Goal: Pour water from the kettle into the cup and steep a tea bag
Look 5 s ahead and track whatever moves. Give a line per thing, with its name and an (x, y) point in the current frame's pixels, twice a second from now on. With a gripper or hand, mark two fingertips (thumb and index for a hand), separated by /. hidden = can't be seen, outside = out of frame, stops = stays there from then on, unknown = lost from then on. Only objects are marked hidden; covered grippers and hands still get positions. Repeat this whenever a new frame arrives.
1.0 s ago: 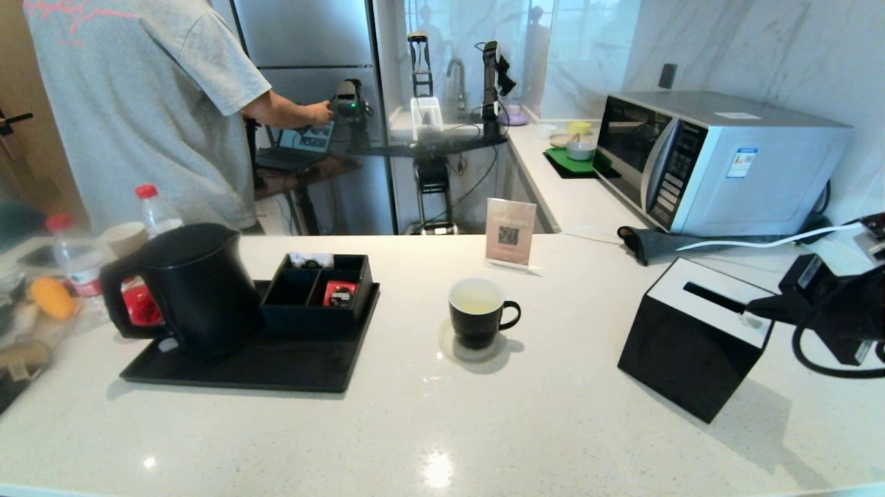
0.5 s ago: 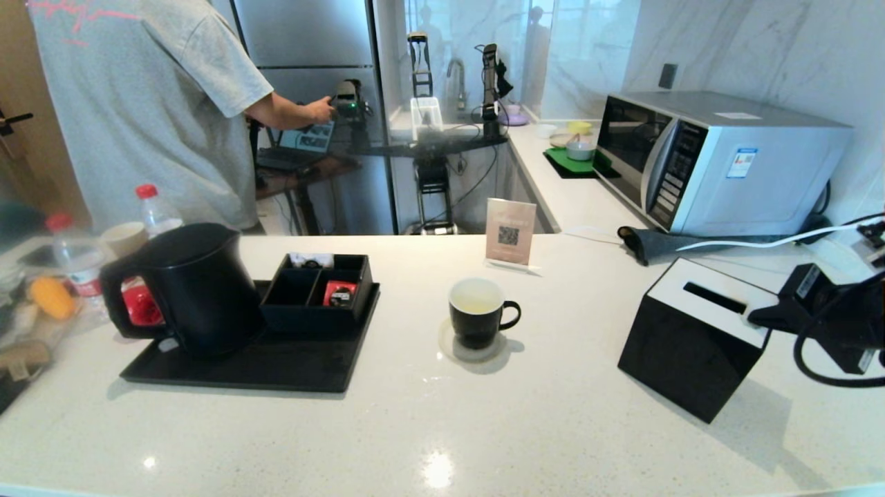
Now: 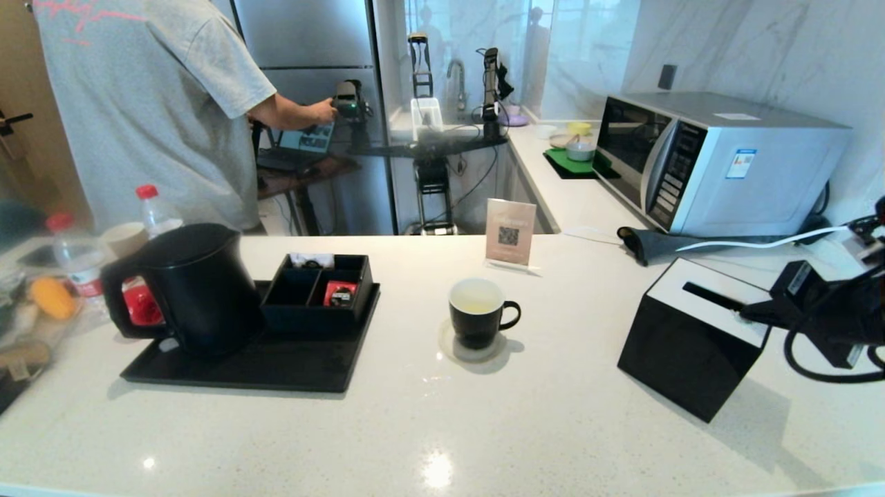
robot's right gripper: (731, 313)/(732, 314) (727, 310)/(728, 311) (723, 301)/(724, 302) (734, 291)/(735, 292) (755, 285)/(756, 286) (728, 302)/(729, 303) (721, 306)/(722, 307) (714, 293)/(715, 294) (738, 272)/(739, 274) (801, 214)/(803, 215) (852, 250)/(854, 250)

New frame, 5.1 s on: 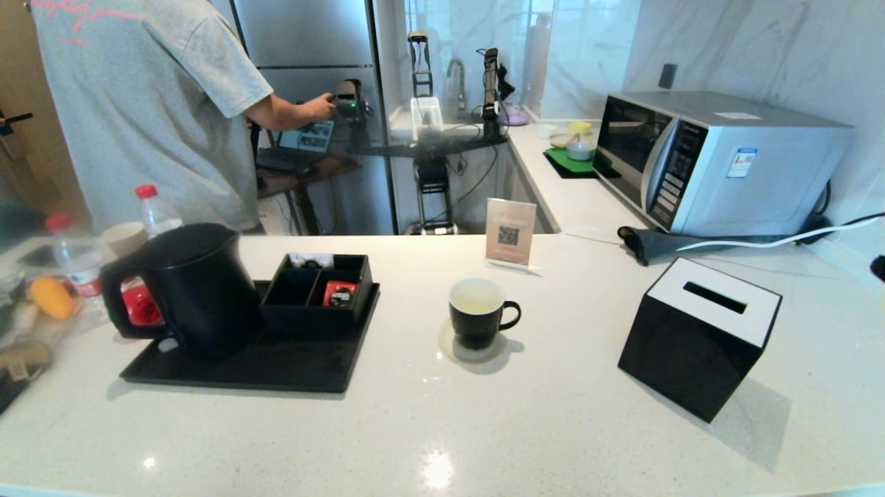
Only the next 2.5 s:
person's hand: (330, 94)/(336, 106) (315, 87)/(322, 99) (300, 83)/(308, 94) (295, 96)/(298, 108) (302, 112)/(301, 123) (304, 116)/(303, 127)
robot's right gripper: (861, 260)/(863, 260) outside outside outside stops

